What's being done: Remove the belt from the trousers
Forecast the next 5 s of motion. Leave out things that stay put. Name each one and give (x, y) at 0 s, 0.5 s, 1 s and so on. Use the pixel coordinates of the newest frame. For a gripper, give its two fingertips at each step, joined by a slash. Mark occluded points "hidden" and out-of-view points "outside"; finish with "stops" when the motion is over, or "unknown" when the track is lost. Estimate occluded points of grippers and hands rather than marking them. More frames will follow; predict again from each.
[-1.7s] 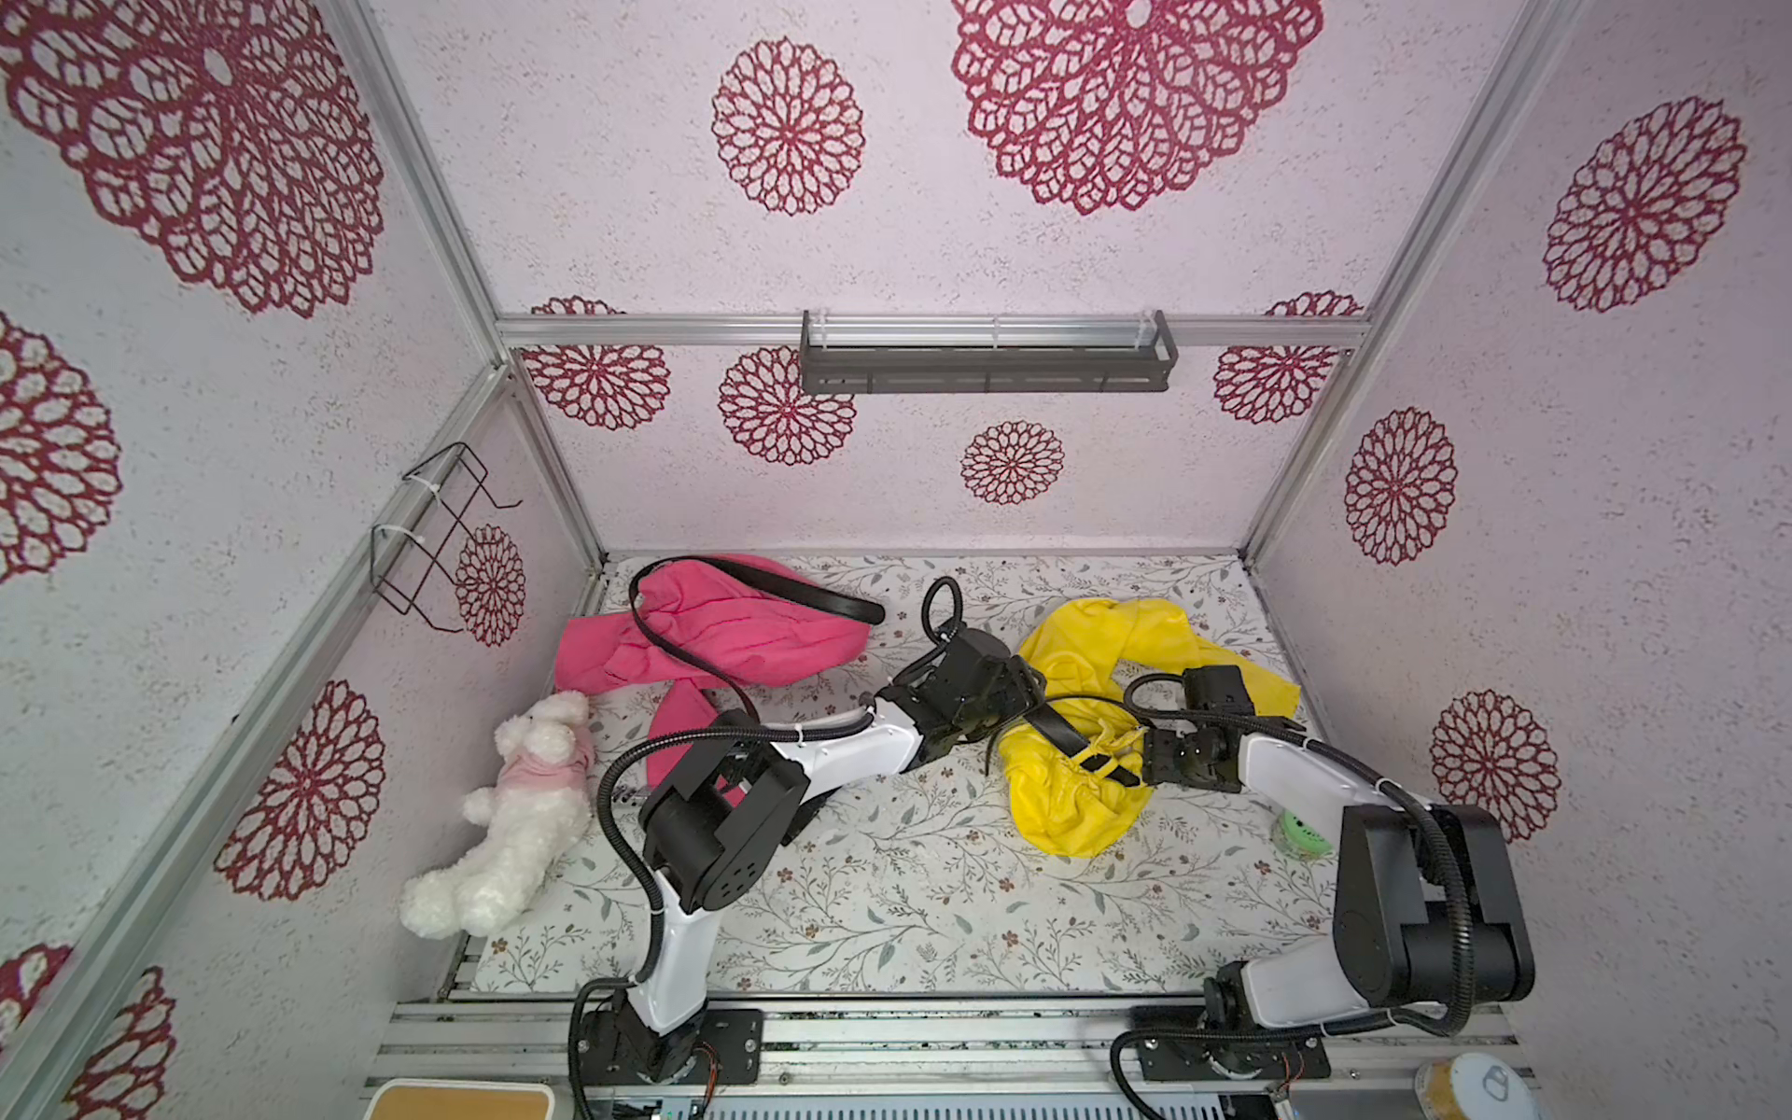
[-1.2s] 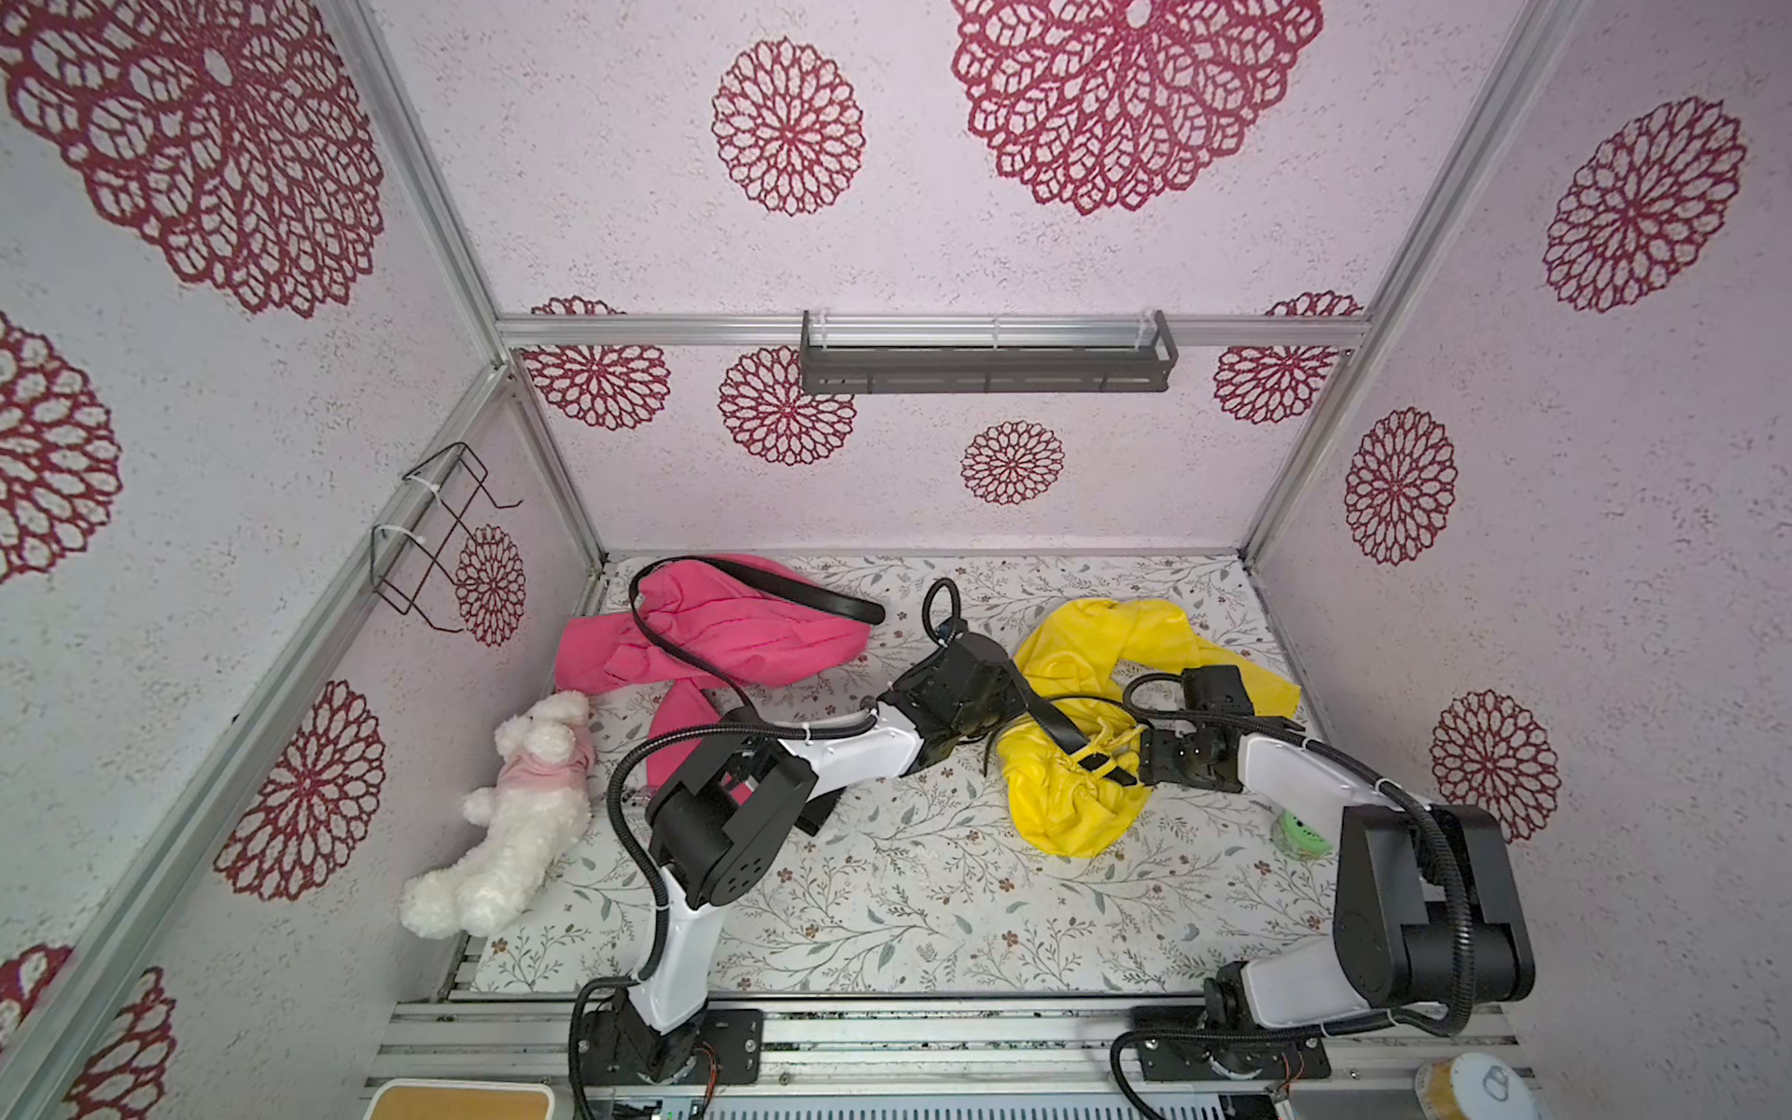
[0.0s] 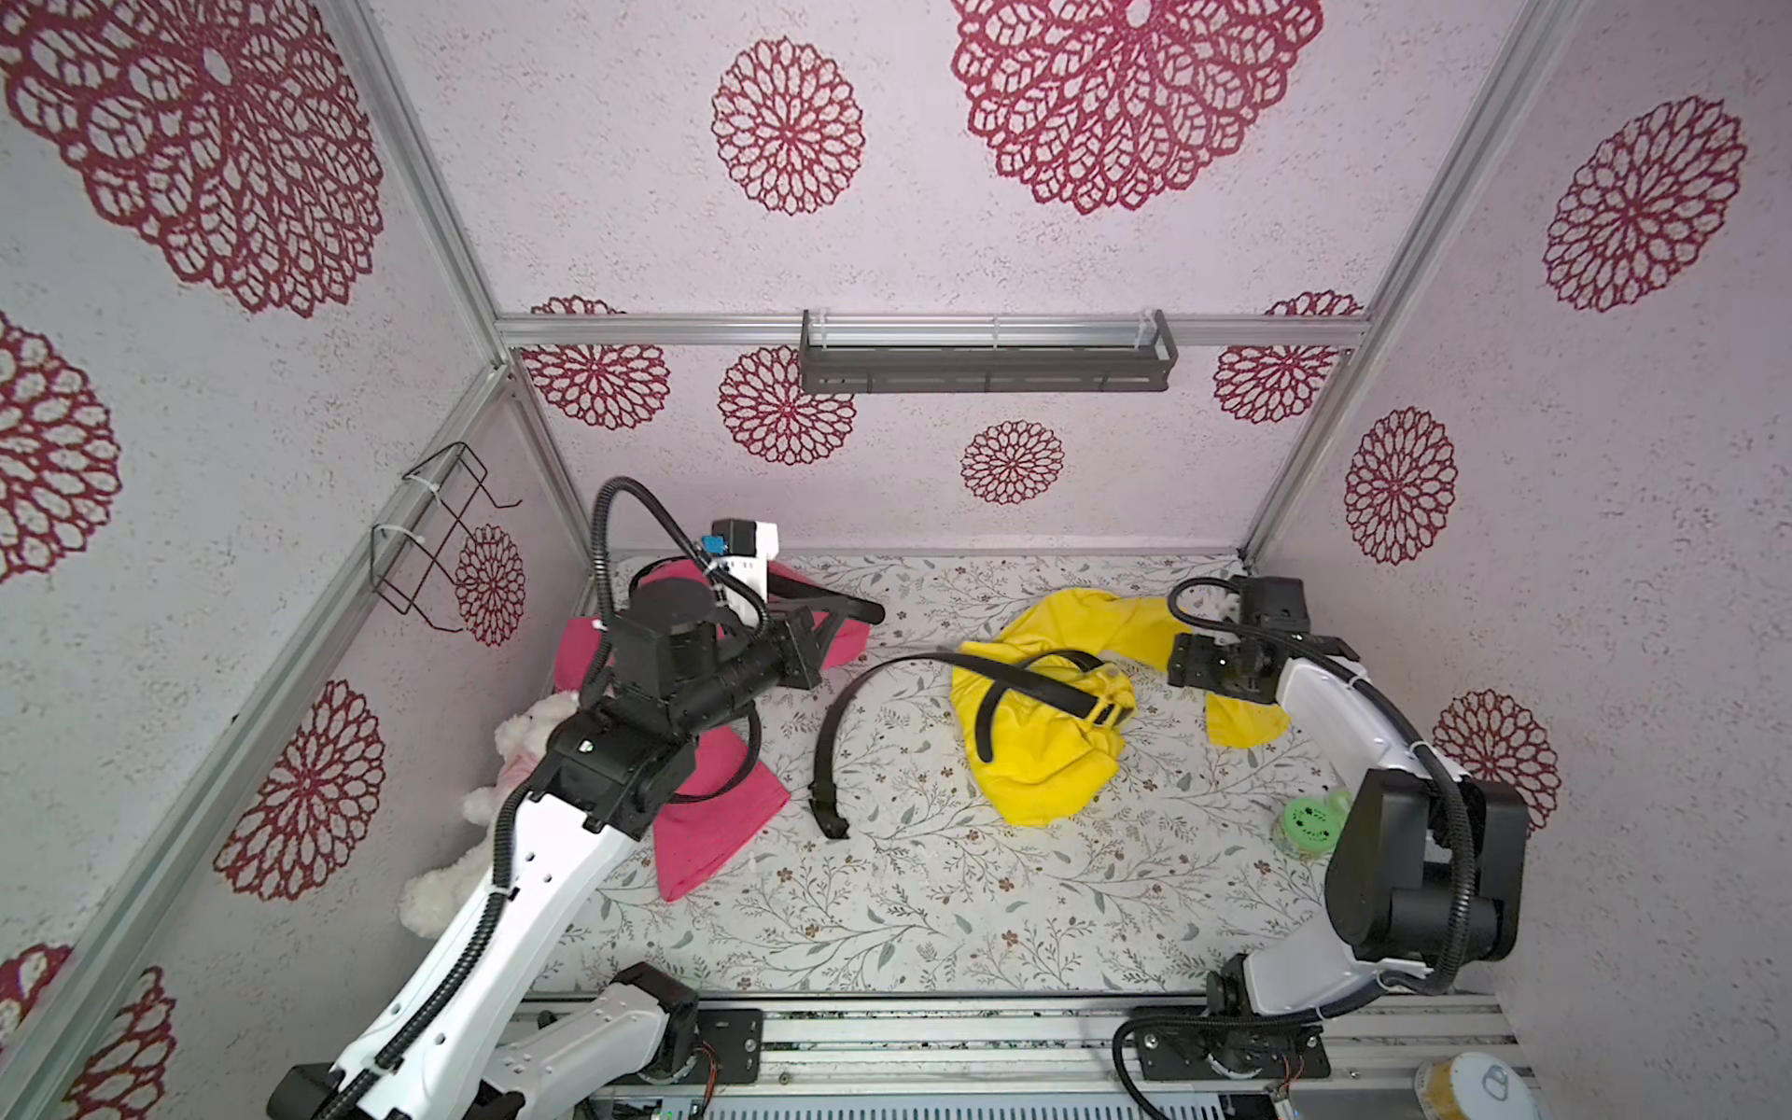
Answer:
black belt: (960, 678) (951, 683) (941, 688) (935, 696) (935, 707) (934, 710) (927, 708) (921, 708) (913, 703) (905, 693) (902, 684)
yellow trousers: (1086, 692) (1076, 694) (1065, 696) (1058, 698) stops
robot's left gripper: (851, 610)/(852, 610) (925, 607)/(943, 607) (950, 707)/(984, 705) (927, 721)/(982, 716) (966, 715)/(1034, 716) (993, 720)/(1004, 720) (963, 709)/(974, 710) (938, 713)/(948, 713) (940, 707)/(950, 707) (942, 709)/(952, 709) (912, 674)/(921, 675)
robot's right gripper: (1164, 664)/(1223, 675) (1116, 695)/(1183, 694) (1060, 714)/(1102, 722) (1023, 715)/(1074, 722) (1081, 723)/(1139, 736) (1079, 732)/(1138, 744) (1048, 736)/(1106, 743) (1022, 770)/(1075, 762) (989, 765)/(1039, 745) (952, 722)/(1006, 714) (998, 666)/(1048, 663)

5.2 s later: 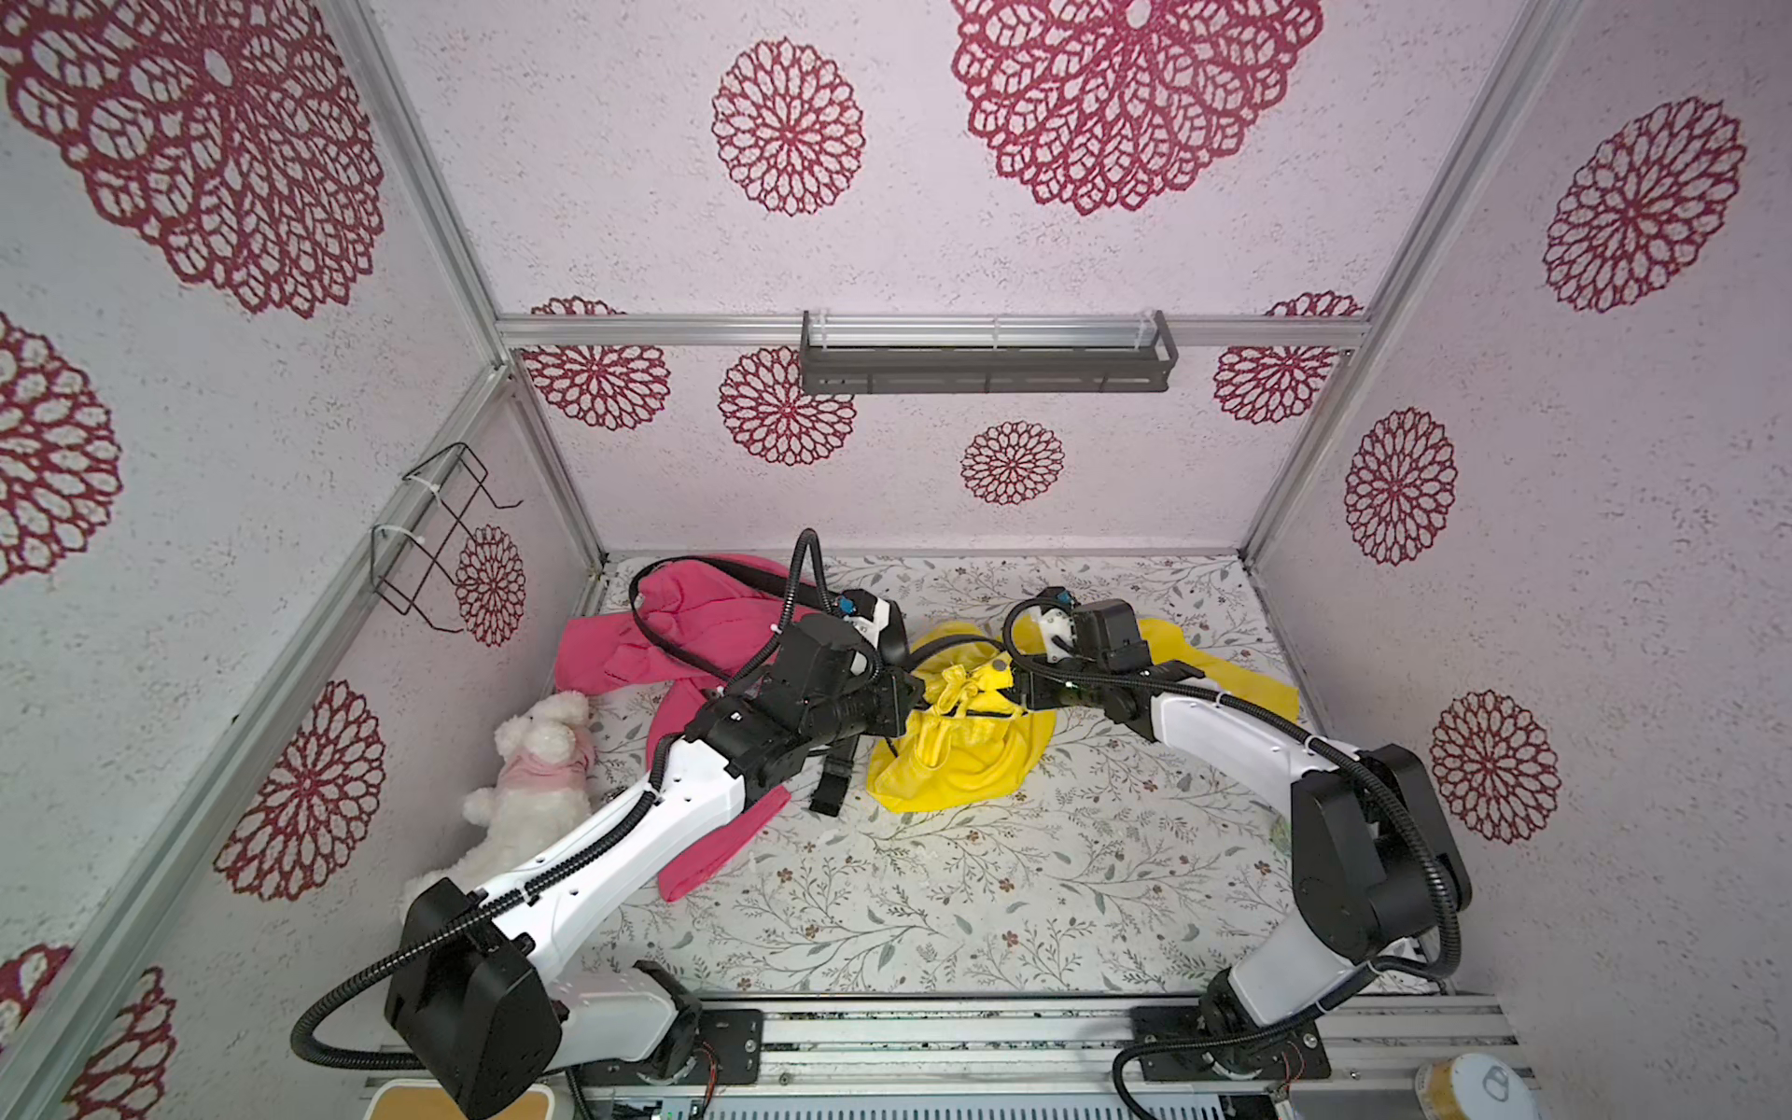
black belt: (902, 680) (902, 680) (906, 680) (910, 684) (916, 691) (921, 697) (925, 695) (927, 694) (927, 694) (922, 710) (919, 718)
robot's left gripper: (902, 687)/(911, 687) (890, 672)/(899, 671) (898, 659)/(906, 660) (904, 688)/(912, 689) (916, 700)/(925, 704) (937, 668)/(947, 671) (922, 669)/(932, 673) (934, 690)/(944, 695) (930, 695)/(939, 700) (923, 716)/(932, 721) (930, 716)/(939, 721)
robot's right gripper: (1000, 681)/(1051, 676) (1017, 684)/(1074, 679) (1041, 648)/(1096, 645) (1024, 735)/(1081, 732) (1019, 757)/(1074, 739) (1001, 707)/(1071, 700) (1010, 712)/(1077, 678) (974, 720)/(1027, 679) (979, 704)/(1025, 670) (986, 684)/(1032, 646) (964, 729)/(1006, 696)

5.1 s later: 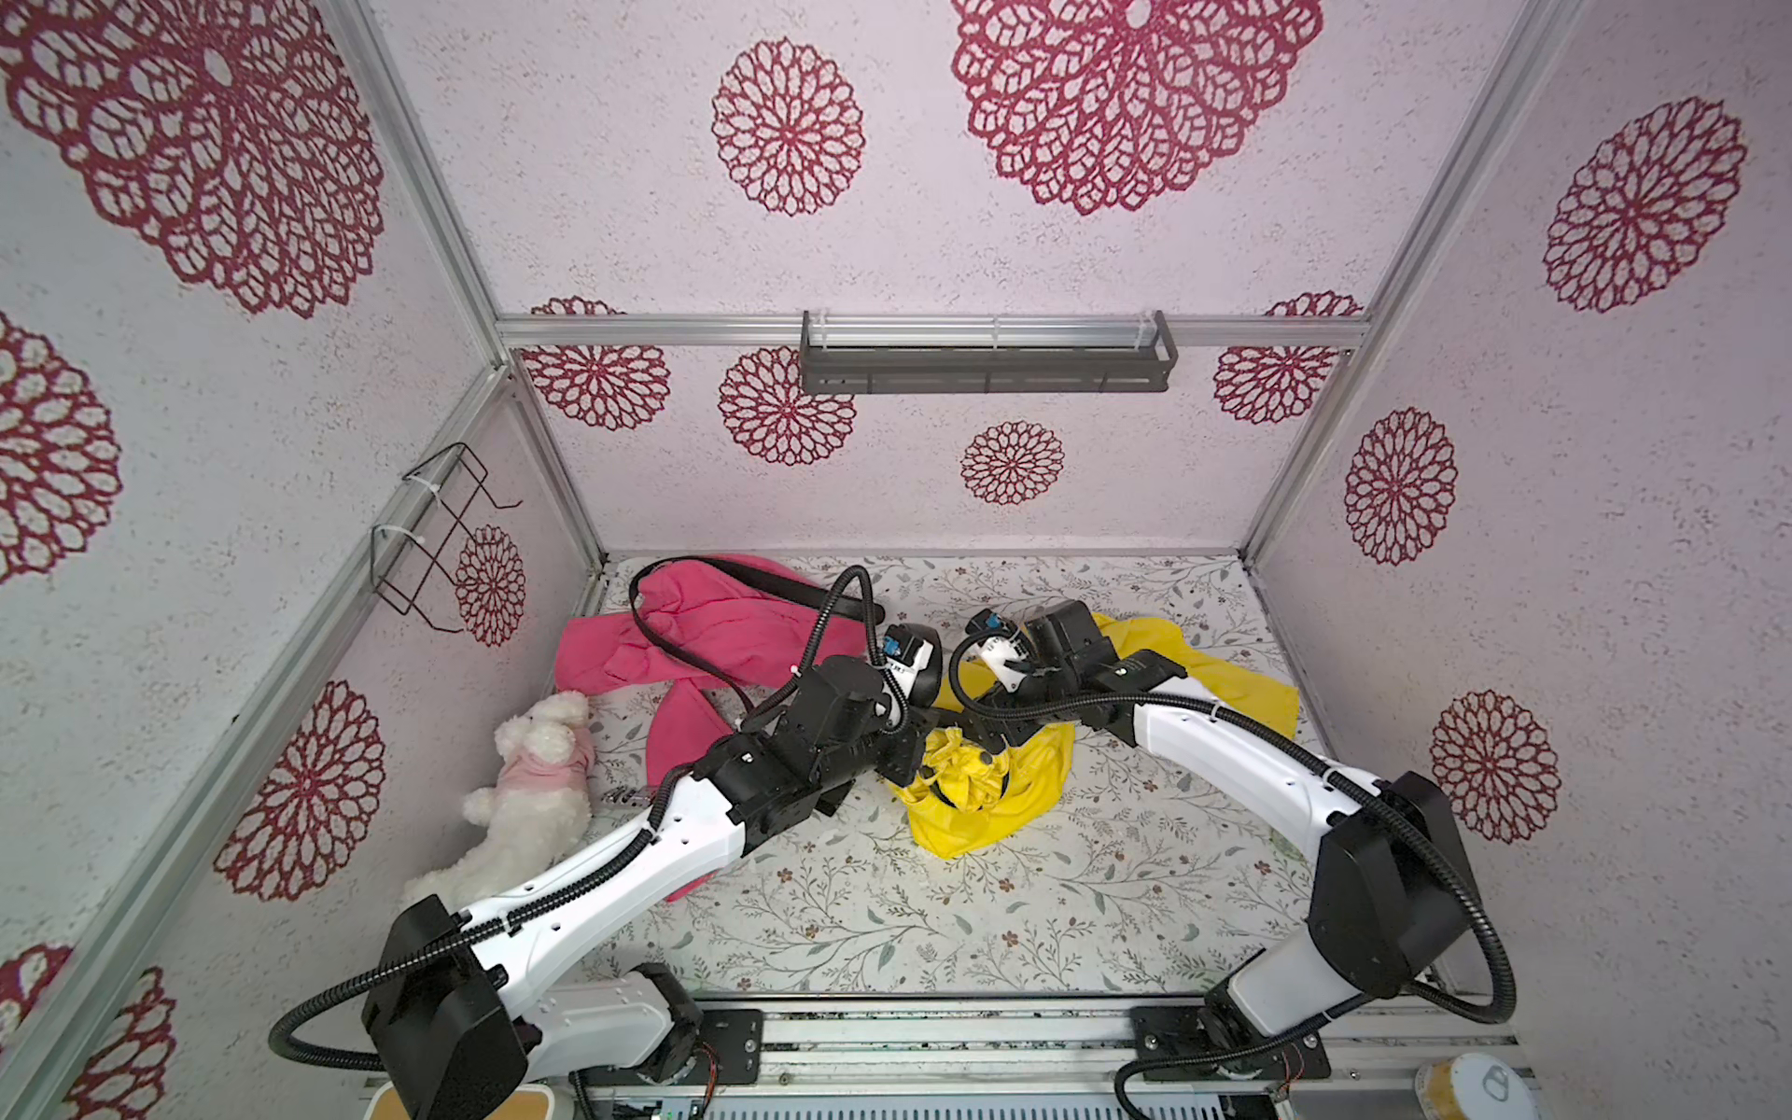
black belt: (918, 720) (918, 720) (896, 717) (882, 708) (871, 700) (862, 700) (837, 717) (842, 709) (843, 704) (828, 711) (813, 717)
yellow trousers: (1067, 711) (1067, 711) (1053, 711) (1042, 703) (1042, 703) (1036, 703) (1033, 703) (1041, 703) (1045, 703) (1034, 703) (1023, 703)
robot's left gripper: (929, 716)/(938, 721) (922, 719)/(931, 724) (890, 703)/(900, 707) (899, 650)/(909, 651) (901, 648)/(910, 648) (882, 654)/(891, 653) (837, 670)/(846, 668) (852, 670)/(860, 669) (860, 669)/(868, 666) (787, 690)/(794, 685) (789, 677)/(795, 672)
robot's right gripper: (958, 726)/(999, 693) (951, 739)/(991, 710) (1034, 703)/(1073, 696) (1040, 755)/(1090, 746) (955, 742)/(1006, 715) (918, 742)/(966, 705) (937, 701)/(939, 699) (986, 699)/(988, 698) (981, 726)/(983, 724) (983, 773)/(1028, 757) (880, 727)/(926, 713)

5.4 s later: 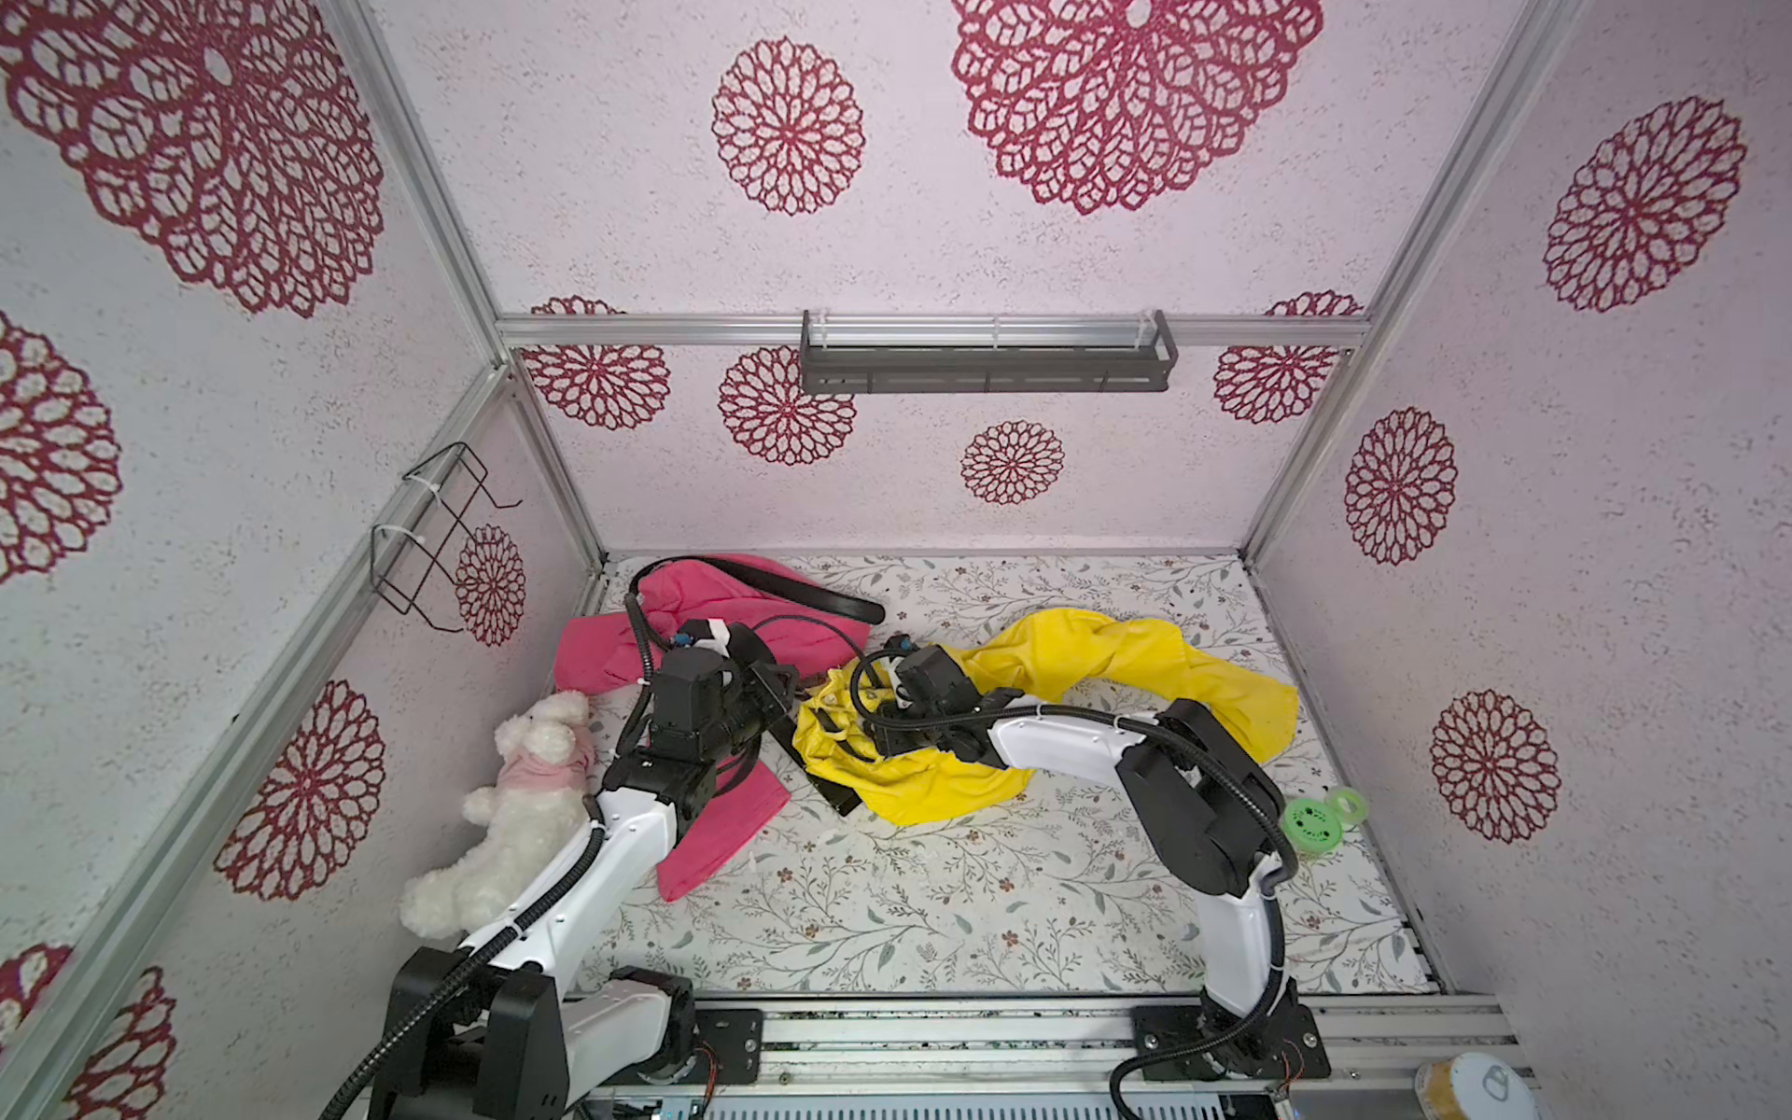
black belt: (801, 722) (810, 716) (804, 711) (734, 713) (686, 695) (728, 602) (776, 596) (762, 568) (702, 568) (692, 559) (784, 631)
yellow trousers: (1014, 703) (1025, 704) (1026, 706) (991, 707) (969, 707) (1000, 703) (1005, 700) (1008, 692) (1012, 674) (1033, 683) (1042, 692)
robot's left gripper: (789, 677)/(795, 672) (766, 691)/(773, 687) (773, 703)/(779, 698) (638, 660)/(646, 653) (661, 605)/(669, 599) (697, 521)/(704, 517) (761, 498)/(769, 494) (733, 472)/(741, 468) (539, 460)/(542, 451) (553, 450)/(556, 442) (732, 582)/(739, 577)
robot's right gripper: (868, 725)/(899, 718) (934, 682)/(950, 676) (1033, 695)/(1062, 691) (1150, 701)/(1185, 706) (1069, 697)/(1129, 692) (895, 722)/(952, 695) (870, 742)/(933, 706) (911, 680)/(973, 663) (1042, 700)/(1103, 693) (1078, 709)/(1141, 705) (1085, 780)/(1149, 763)

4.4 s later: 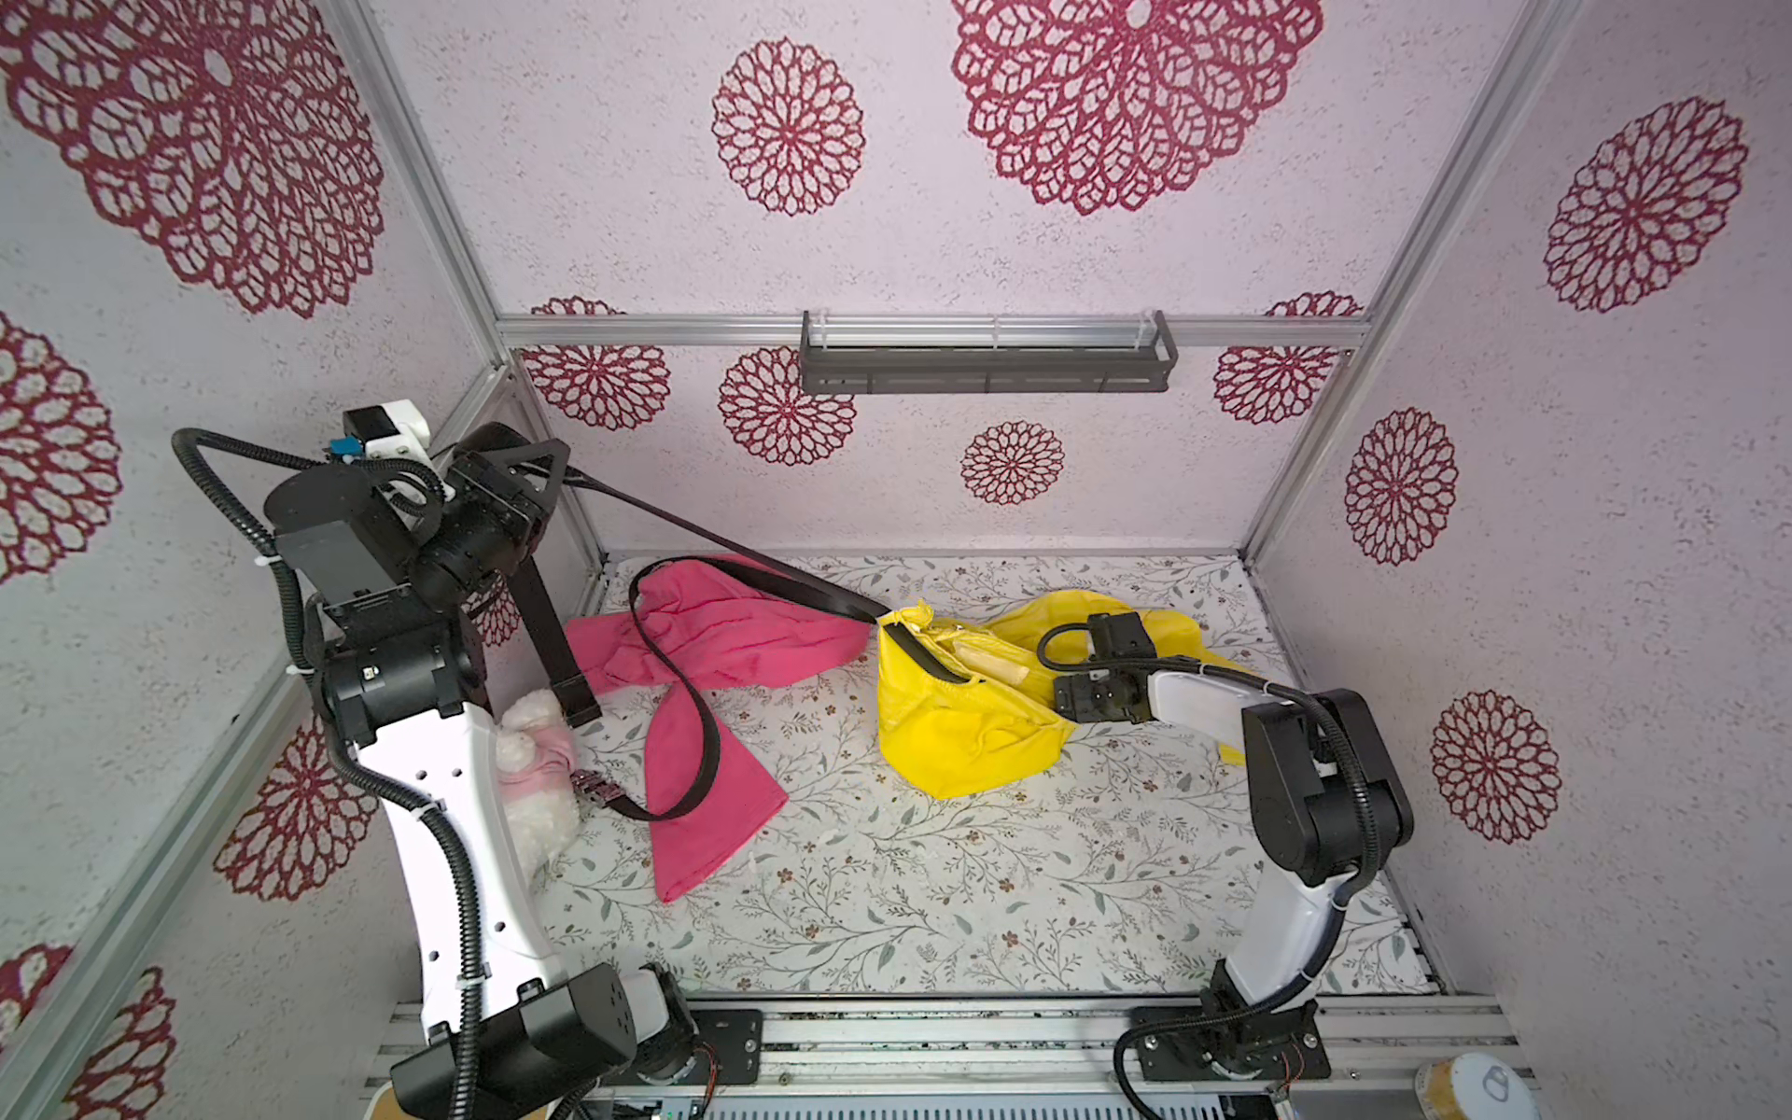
black belt: (666, 543) (792, 622) (750, 669) (715, 706) (706, 714) (700, 710) (680, 666) (760, 617) (781, 652) (790, 666) (790, 666)
robot's left gripper: (546, 452)/(549, 444) (733, 542)/(739, 536) (697, 651)/(740, 621) (821, 730)/(873, 687) (841, 768)/(876, 719) (841, 762)/(843, 760) (695, 675)/(697, 672) (868, 547)/(871, 545) (916, 626)/(965, 596) (799, 648)/(871, 642) (629, 715)/(702, 697)
robot's right gripper: (1071, 709)/(1134, 704) (1082, 770)/(1145, 753) (1036, 773)/(1096, 742) (1036, 791)/(1097, 762) (1038, 783)/(1100, 756) (1039, 785)/(1101, 762) (1110, 738)/(1169, 734) (1050, 744)/(1106, 730) (1063, 735)/(1129, 723) (1099, 715)/(1167, 710) (1120, 729)/(1188, 723)

